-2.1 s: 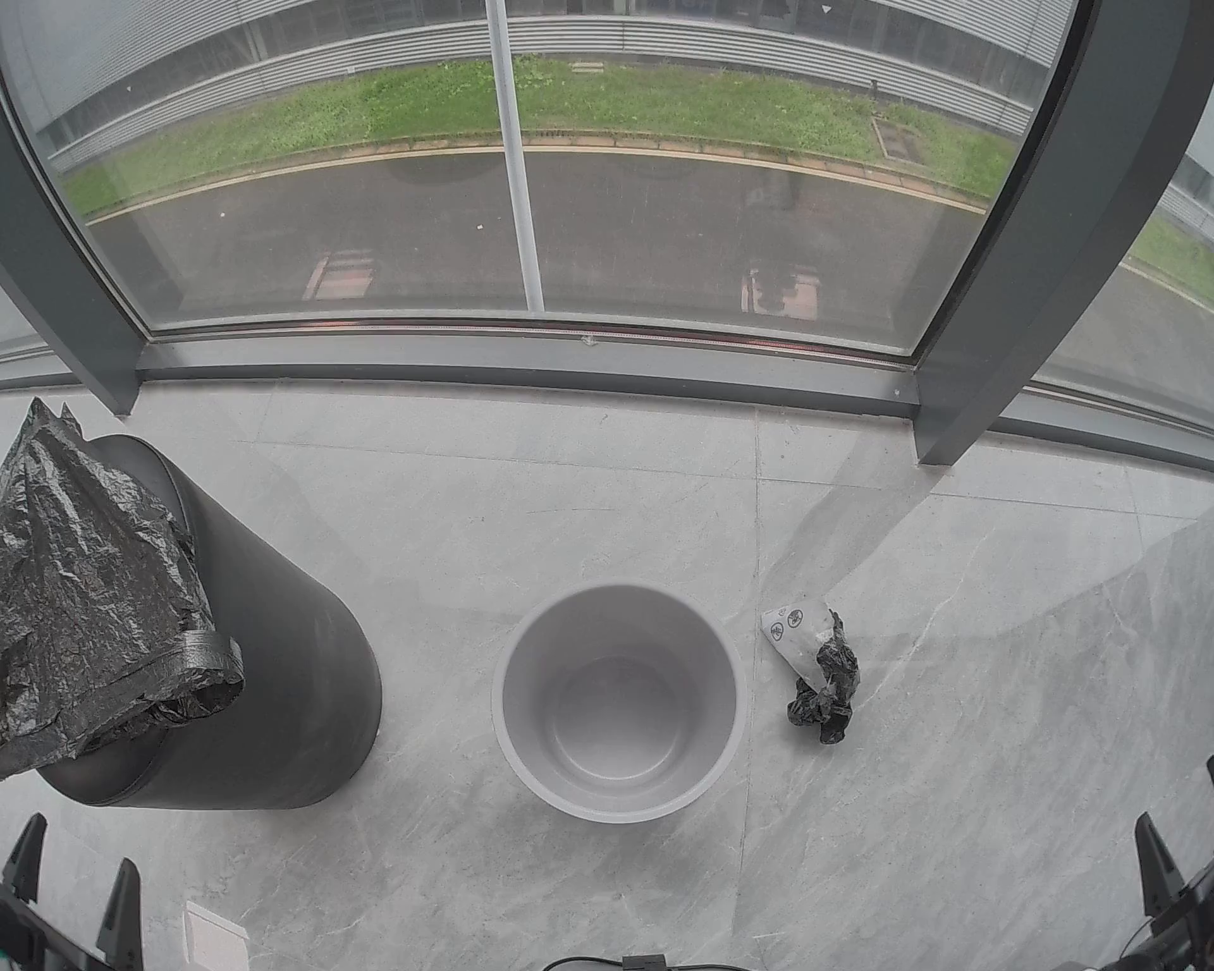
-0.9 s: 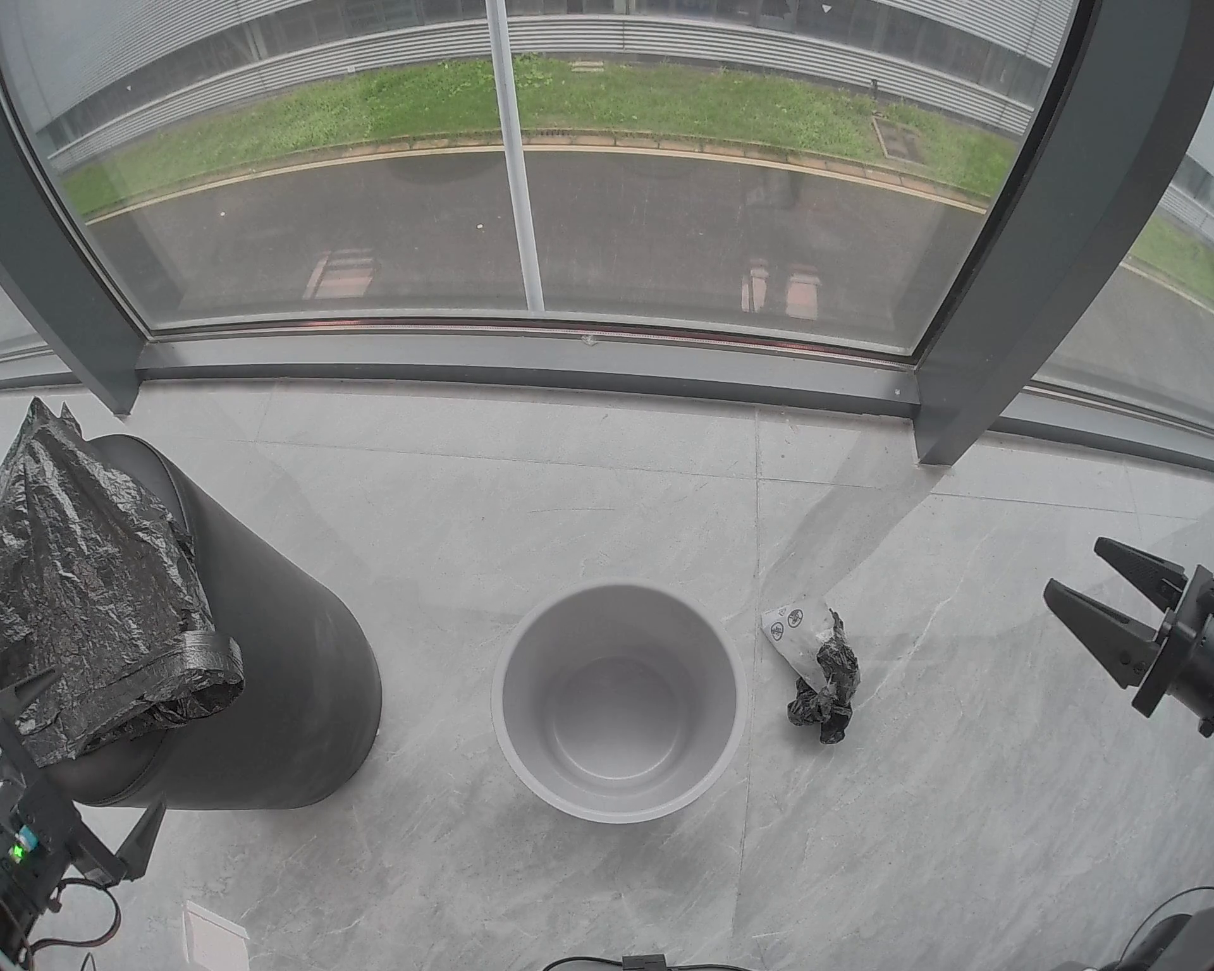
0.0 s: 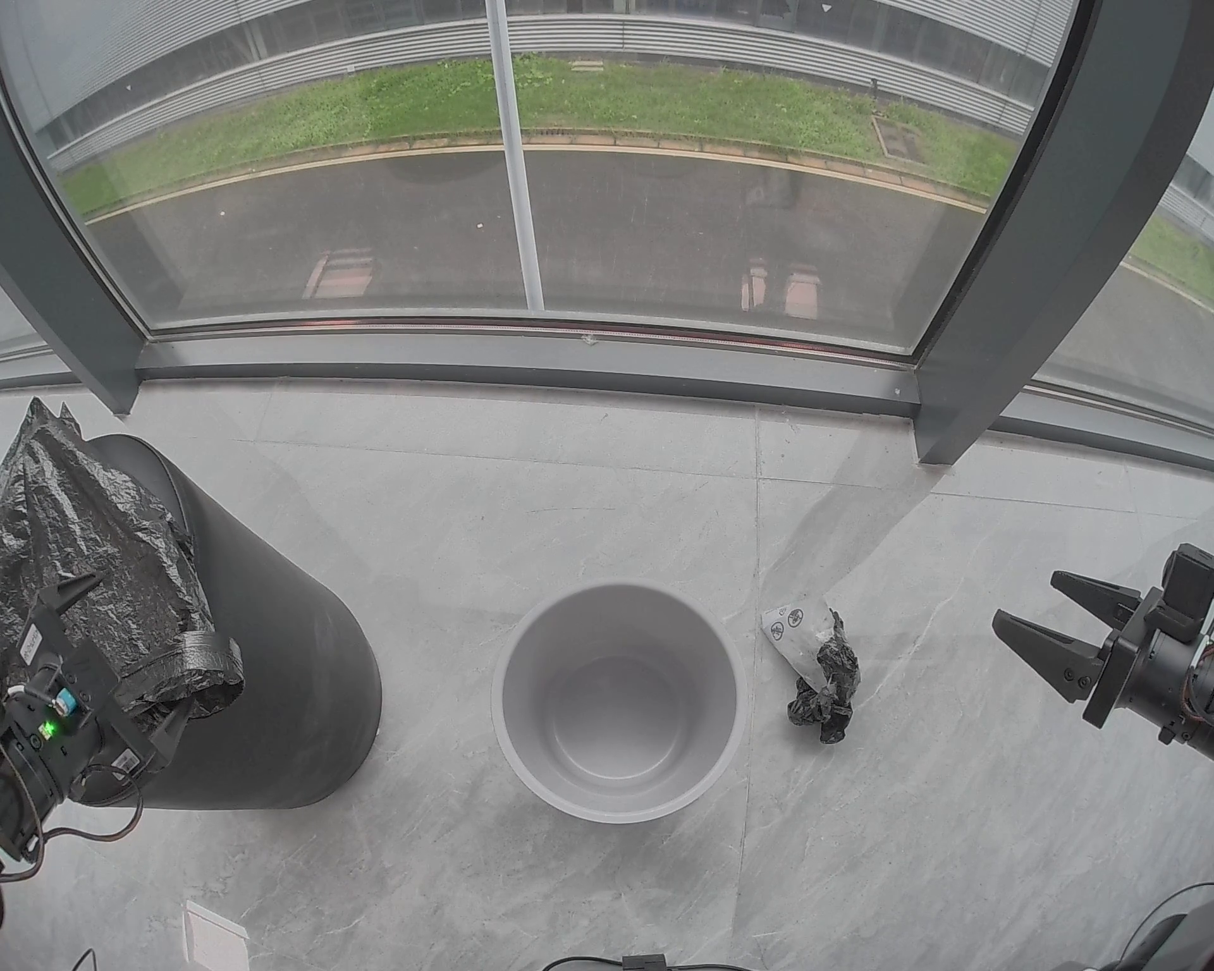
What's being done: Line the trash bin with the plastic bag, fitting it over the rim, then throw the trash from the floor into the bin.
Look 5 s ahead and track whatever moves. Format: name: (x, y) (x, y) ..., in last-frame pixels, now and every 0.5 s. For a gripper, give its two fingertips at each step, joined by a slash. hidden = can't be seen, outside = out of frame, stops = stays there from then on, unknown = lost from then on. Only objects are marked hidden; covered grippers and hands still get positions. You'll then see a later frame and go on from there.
black plastic bag: (91, 603) (91, 603) (87, 596) (87, 577) (121, 540) (250, 458) (358, 411) (346, 382) (336, 368) (349, 411) (399, 566)
robot's left gripper: (111, 587)/(194, 696) (138, 586)/(191, 655) (166, 610)/(170, 614) (138, 523)/(141, 522) (165, 395)/(165, 388) (297, 280)/(298, 271) (344, 268)/(345, 259) (348, 264)/(349, 254) (324, 260)/(324, 250) (318, 282)/(318, 271) (340, 485)/(339, 477)
robot's right gripper: (1003, 618)/(1057, 580) (1004, 621)/(1058, 582) (1003, 627)/(1057, 587) (1010, 590)/(1060, 569) (827, 513)/(914, 524) (584, 610)/(717, 581) (431, 709)/(573, 657) (405, 673)/(534, 630) (425, 648)/(538, 610) (483, 652)/(489, 650) (568, 761)/(572, 756)

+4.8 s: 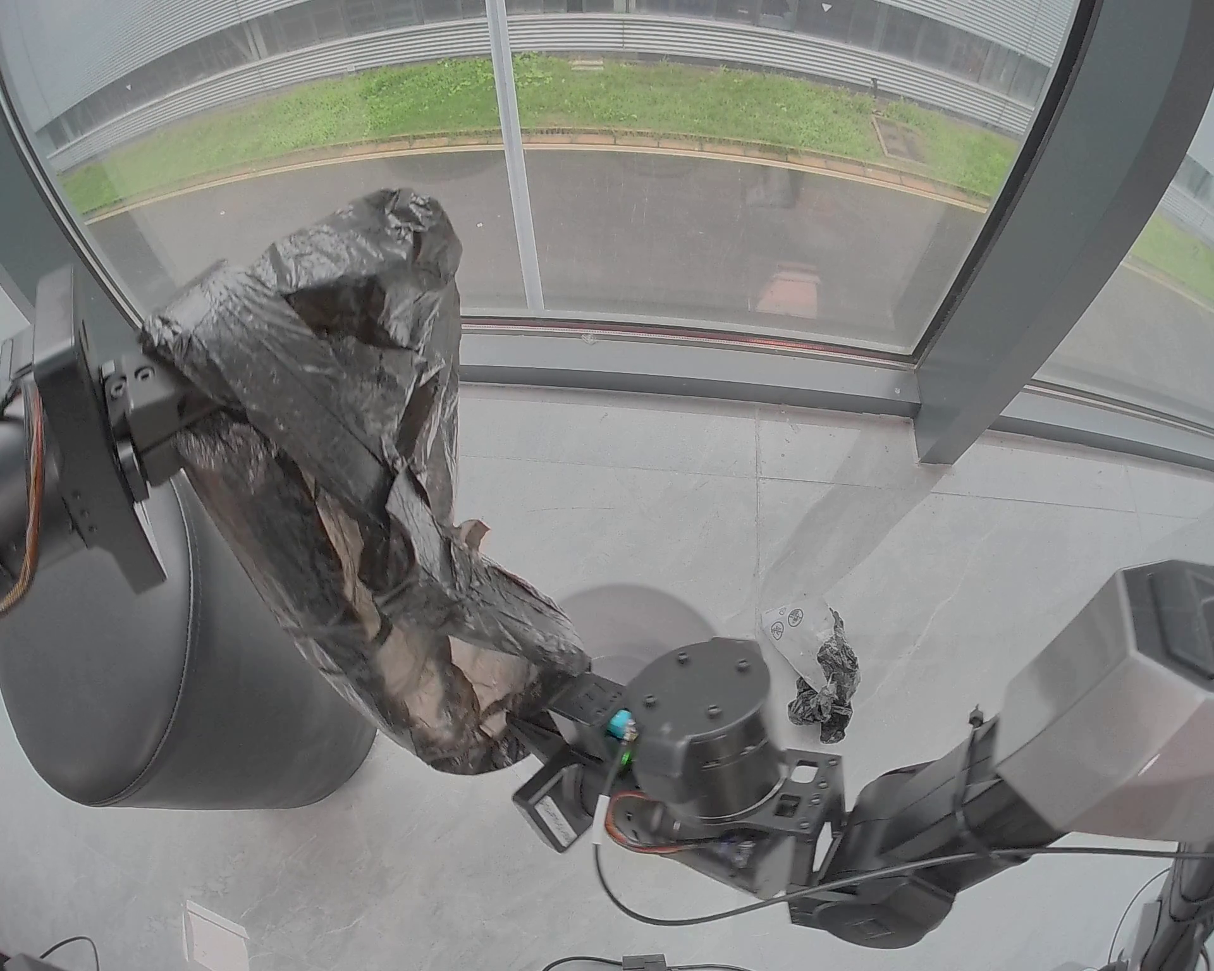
black plastic bag: (368, 482) (446, 692) (522, 809) (586, 814) (613, 772) (602, 754) (590, 733) (580, 716) (579, 703) (586, 690) (590, 698)
robot's left gripper: (328, 379)/(328, 369) (330, 640)/(327, 636) (395, 768)/(394, 766) (454, 760)/(453, 758) (521, 737)/(521, 736) (538, 741)/(538, 739) (523, 712)/(523, 710) (512, 697)/(512, 695) (514, 682)/(514, 681) (520, 672)/(520, 670) (523, 685)/(524, 683)
robot's right gripper: (512, 719)/(516, 716) (641, 850)/(643, 845) (724, 925)/(724, 920) (776, 929)/(776, 924) (761, 853)/(761, 849) (718, 823)/(718, 821) (697, 772)/(698, 769) (667, 728)/(668, 726) (655, 706)/(657, 704) (674, 685)/(675, 684) (681, 704)/(682, 702)

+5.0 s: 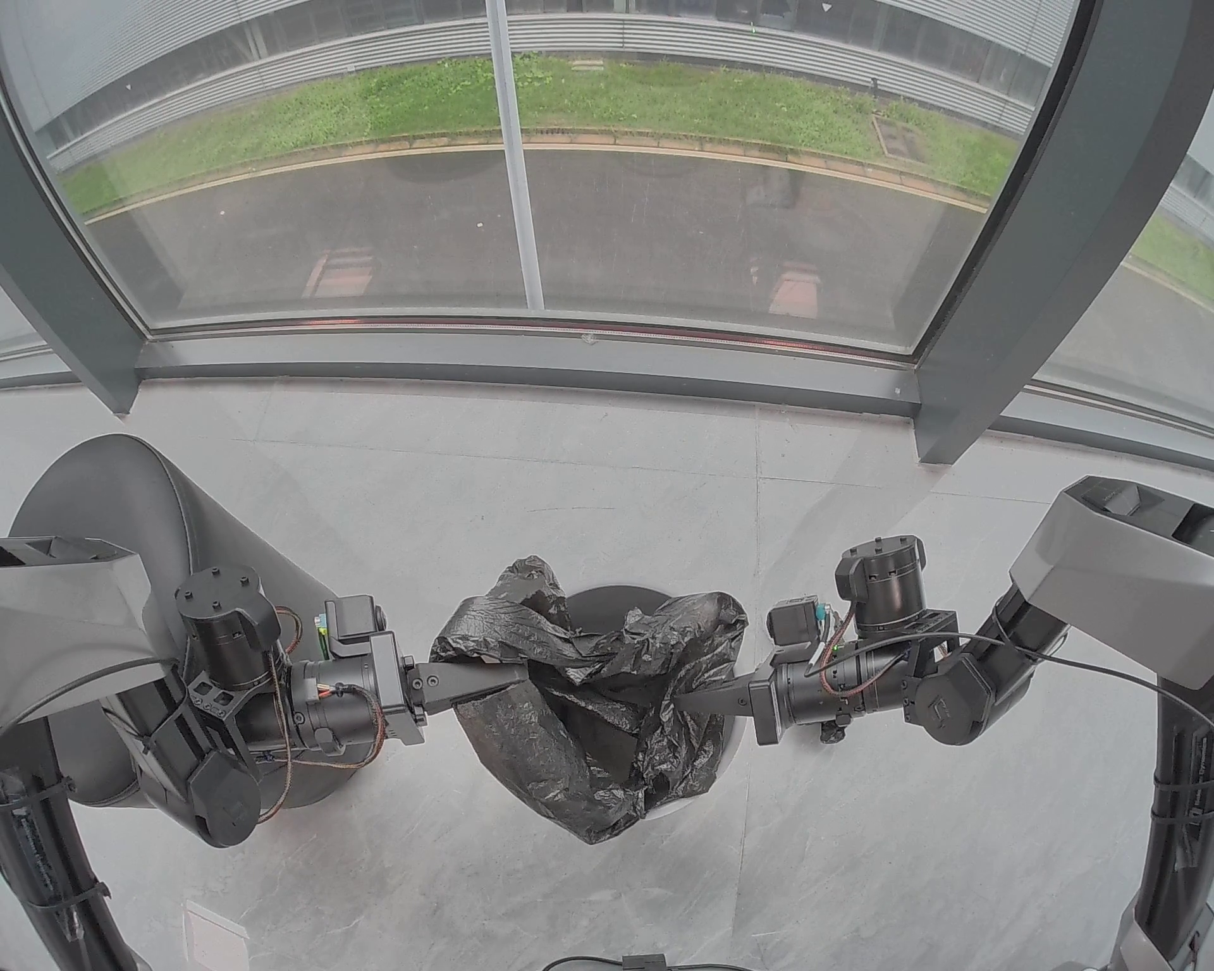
black plastic bag: (590, 698) (599, 730) (623, 741) (623, 737) (615, 734) (604, 731) (596, 727) (597, 719) (604, 712) (617, 704) (617, 692)
robot's left gripper: (523, 685)/(524, 683) (525, 737)/(525, 735) (547, 750)/(547, 748) (550, 739)/(551, 737) (552, 741)/(553, 740) (545, 717)/(546, 715) (544, 712)/(545, 711) (541, 698)/(543, 697) (509, 669)/(513, 669) (533, 680)/(537, 681) (499, 645)/(503, 645)
robot's right gripper: (681, 704)/(682, 702) (717, 755)/(719, 753) (752, 791)/(754, 789) (764, 766)/(767, 762) (753, 765)/(792, 717) (675, 722)/(748, 657) (611, 692)/(692, 632) (620, 674)/(702, 617) (624, 663)/(708, 607) (646, 609)/(735, 565) (657, 576)/(747, 542)

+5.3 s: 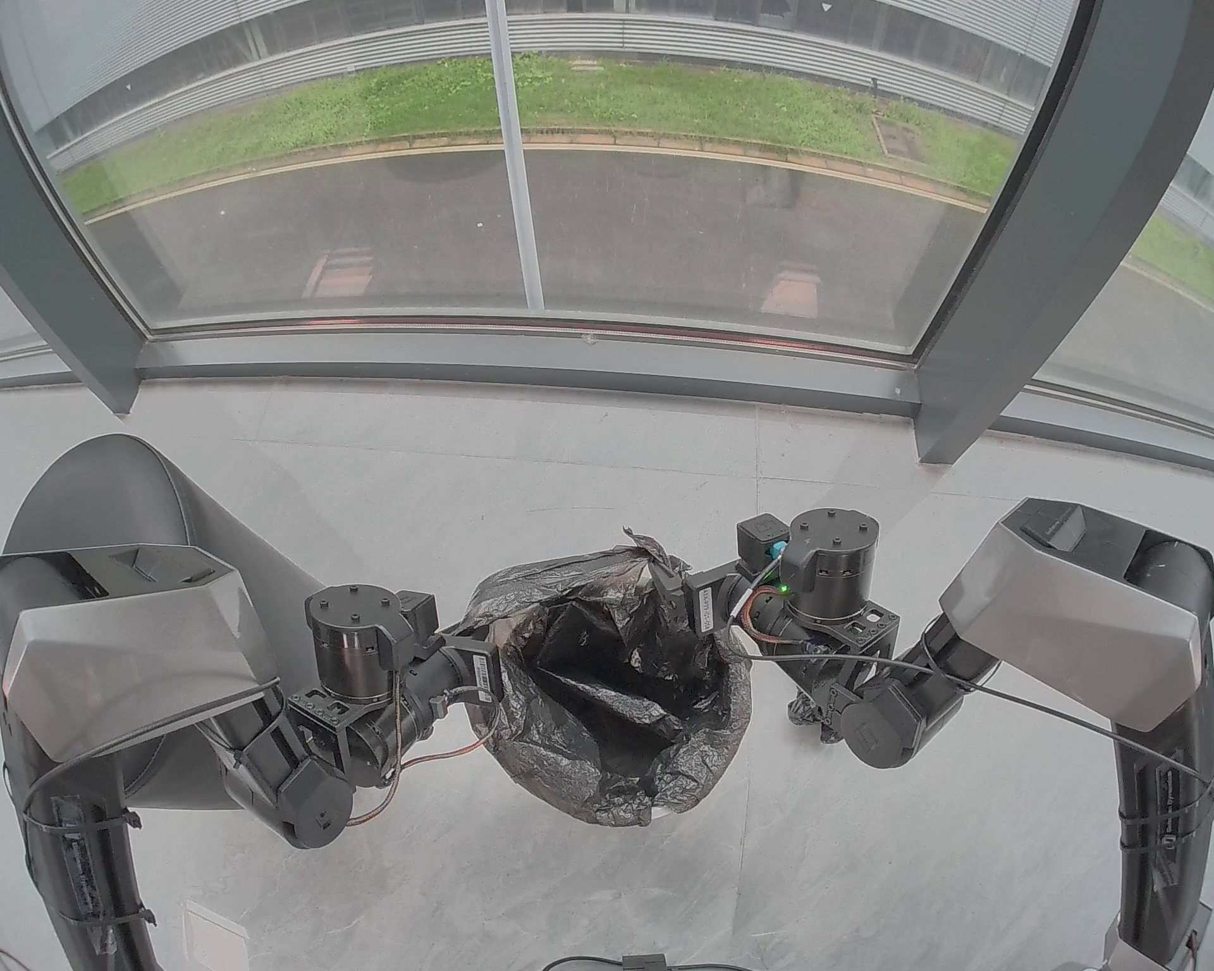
black plastic bag: (613, 683) (614, 683) (615, 683) (616, 685) (615, 687) (612, 690) (623, 694) stops
robot's left gripper: (485, 632)/(489, 633) (490, 637)/(494, 638) (481, 639)/(510, 643) (445, 621)/(535, 630) (409, 600)/(496, 604) (410, 618)/(494, 621) (432, 647)/(513, 648) (424, 651)/(503, 650) (421, 662)/(498, 660) (397, 625)/(479, 622) (460, 590)/(555, 582)
robot's right gripper: (656, 560)/(745, 529) (661, 560)/(749, 530) (661, 558)/(748, 529) (666, 551)/(754, 523) (673, 550)/(760, 523) (674, 551)/(761, 525) (674, 551)/(761, 525) (675, 551)/(762, 525) (675, 549)/(762, 523) (676, 544)/(763, 518) (679, 536)/(768, 511)

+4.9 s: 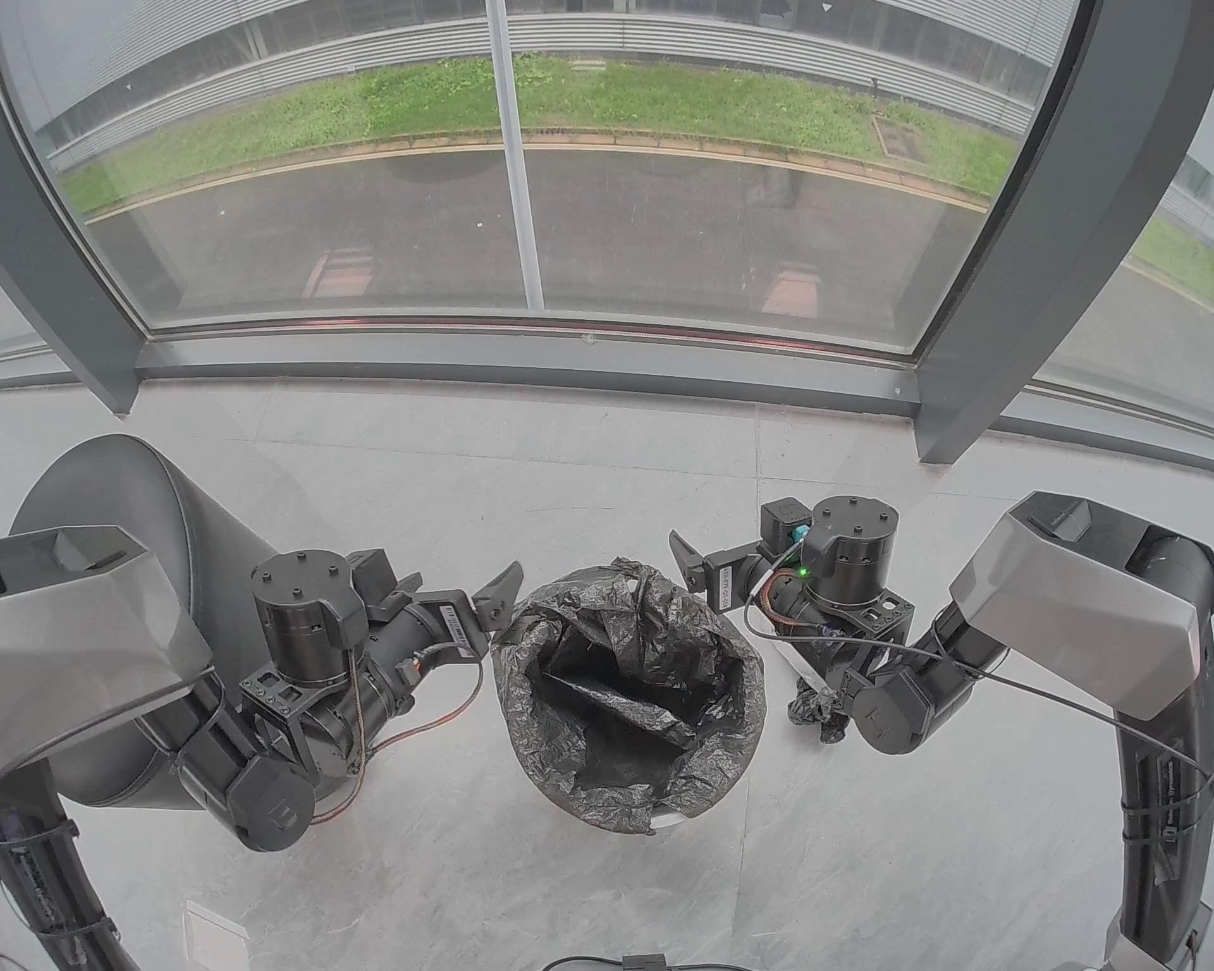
black plastic bag: (632, 696) (632, 696) (632, 696) (639, 707) (649, 721) stops
round gray trash bin: (635, 707) (635, 707) (635, 707) (643, 716) (652, 728) stops
robot's left gripper: (428, 590)/(521, 581) (528, 565)/(615, 540) (539, 580)/(620, 559) (560, 617)/(641, 598) (587, 651)/(672, 637) (603, 677)/(692, 666) (611, 699)/(697, 691) (605, 718)/(691, 712) (579, 660)/(689, 673) (365, 606)/(450, 604) (276, 583)/(339, 569)
robot's right gripper: (678, 537)/(766, 512) (688, 542)/(777, 516) (694, 538)/(784, 514) (698, 536)/(787, 514) (700, 541)/(788, 520) (700, 545)/(788, 522) (699, 550)/(786, 528) (705, 561)/(791, 539) (768, 605)/(848, 581) (807, 633)/(883, 607) (780, 636)/(851, 610)

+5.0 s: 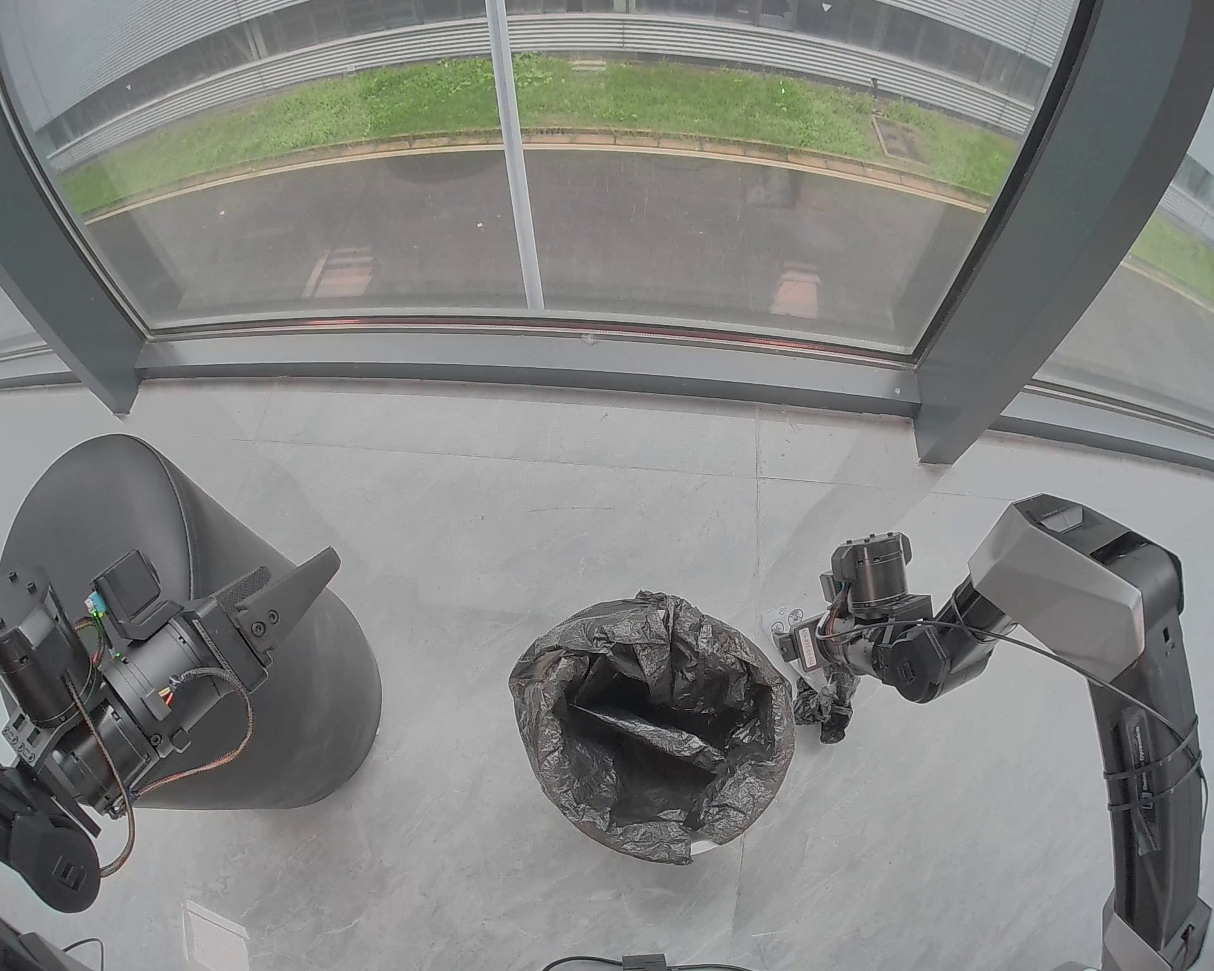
crumpled black and white wrapper: (816, 670) (816, 670) (816, 670) (816, 670) (816, 670) (816, 670) (812, 671) (808, 667) (812, 613) (816, 501) (656, 622)
robot's left gripper: (276, 583)/(339, 569) (273, 584)/(336, 569) (281, 594)/(345, 579) (284, 597)/(348, 581) (289, 602)/(353, 586) (291, 604)/(356, 588) (293, 605)/(358, 589) (289, 594)/(353, 578) (291, 596)/(355, 580) (265, 567)/(325, 548) (243, 550)/(301, 529)
robot's right gripper: (780, 636)/(851, 610) (771, 646)/(840, 620) (777, 645)/(844, 618) (778, 652)/(844, 624) (782, 667)/(846, 634) (783, 670)/(845, 635) (788, 672)/(847, 639) (816, 655)/(820, 653) (825, 610)/(830, 608) (835, 486)/(841, 485) (690, 591)/(697, 588)

